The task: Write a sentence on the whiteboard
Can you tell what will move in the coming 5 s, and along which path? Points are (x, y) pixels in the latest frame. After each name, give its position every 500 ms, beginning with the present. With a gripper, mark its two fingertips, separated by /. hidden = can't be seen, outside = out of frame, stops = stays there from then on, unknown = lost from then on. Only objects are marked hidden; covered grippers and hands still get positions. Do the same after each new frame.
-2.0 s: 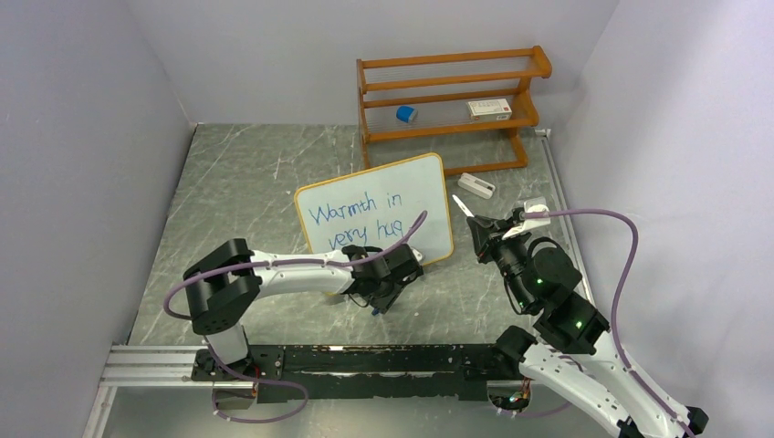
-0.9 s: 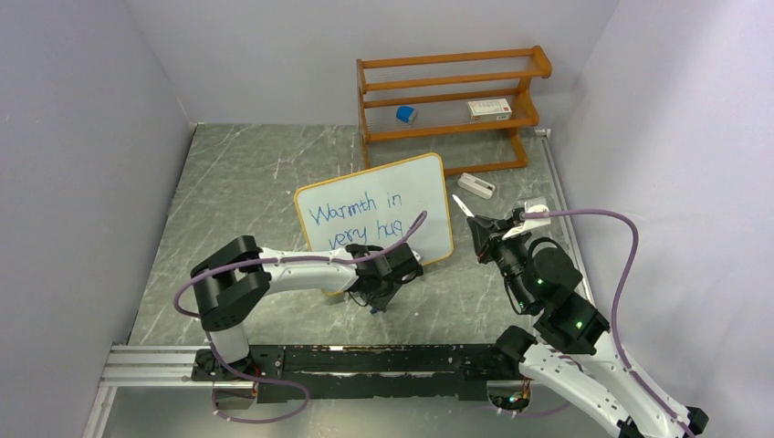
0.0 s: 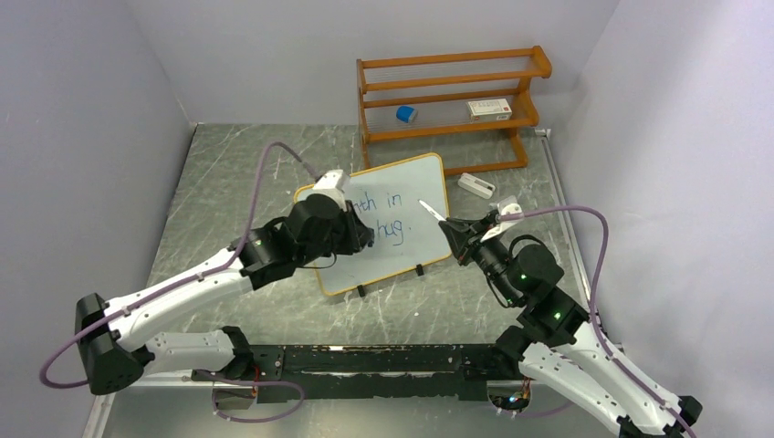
white marker: (441, 219) (419, 216) (401, 214) (394, 212) (394, 209) stops
blue marker cap: hidden (357, 191) (359, 185) (362, 180) (364, 180) (364, 180) (364, 180) (364, 180) (365, 180) (367, 179) (371, 178)
robot's left gripper: (369, 232)/(372, 232) (352, 194)/(354, 193) (352, 176)/(353, 174) (357, 173)/(358, 171) (359, 174)/(359, 172) (359, 174)/(360, 172) (360, 174)/(360, 172) (359, 174)/(360, 172) (359, 174)/(359, 173) (364, 177)/(365, 175) (371, 178)/(371, 177)
robot's right gripper: (442, 220)/(445, 218) (422, 220)/(425, 217) (404, 215)/(406, 212) (397, 215)/(400, 212) (400, 212)/(402, 210) (399, 212)/(402, 210) (399, 213)/(402, 210) (399, 213)/(402, 210) (399, 213)/(401, 210) (398, 213)/(401, 210) (397, 206)/(400, 204)

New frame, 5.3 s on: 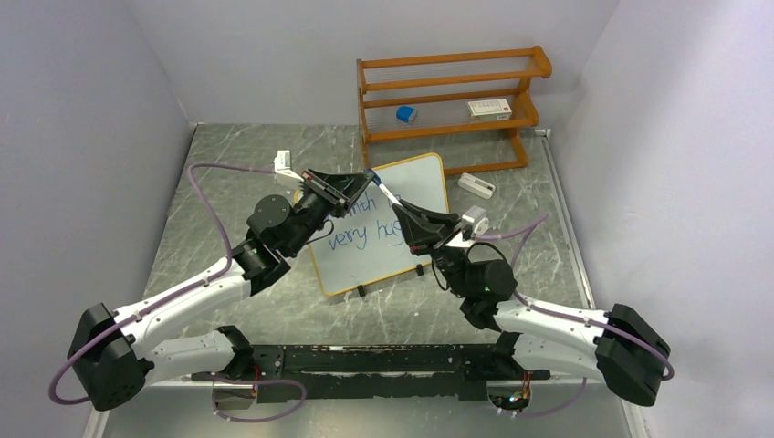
white marker: (395, 203) (402, 203) (408, 202) (409, 202) (406, 202) (403, 201) (401, 202) (400, 201) (427, 197) (476, 193) (488, 224)
blue marker cap: (374, 177) (381, 176) (388, 175) (389, 175) (385, 175) (382, 174) (378, 178) (375, 176) (409, 171) (471, 169) (482, 207)
robot's left gripper: (372, 175)/(372, 173) (369, 176)/(376, 173) (387, 166)/(392, 168) (390, 163)/(391, 166) (389, 166)/(389, 167) (387, 166)/(387, 166) (385, 168)/(385, 168) (381, 177)/(384, 181) (334, 160)/(351, 166) (267, 172)/(301, 170) (222, 190)/(260, 182)
robot's right gripper: (396, 202)/(399, 200) (403, 198)/(406, 196) (411, 199)/(413, 197) (409, 201)/(411, 199) (406, 203)/(408, 200) (404, 200)/(406, 198) (403, 200)/(405, 197) (399, 200)/(402, 198) (418, 189)/(421, 187) (474, 188)/(478, 189) (487, 219)/(489, 220)

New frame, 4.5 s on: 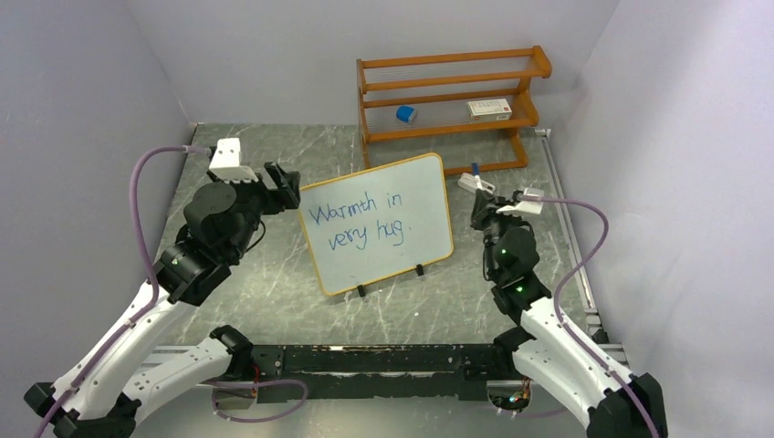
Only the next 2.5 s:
white marker: (480, 192) (487, 227) (481, 243) (477, 249) stops
blue marker cap: (475, 169) (480, 210) (479, 224) stops
robot's left gripper: (262, 173)/(297, 171) (221, 192)/(259, 184) (204, 203)/(245, 195) (202, 213)/(243, 207) (186, 211)/(231, 209) (174, 233)/(218, 226)
robot's right gripper: (479, 190)/(482, 190) (485, 222)/(488, 223) (482, 238)/(485, 240) (482, 235)/(502, 251) (519, 197)/(553, 216) (527, 210)/(567, 225)

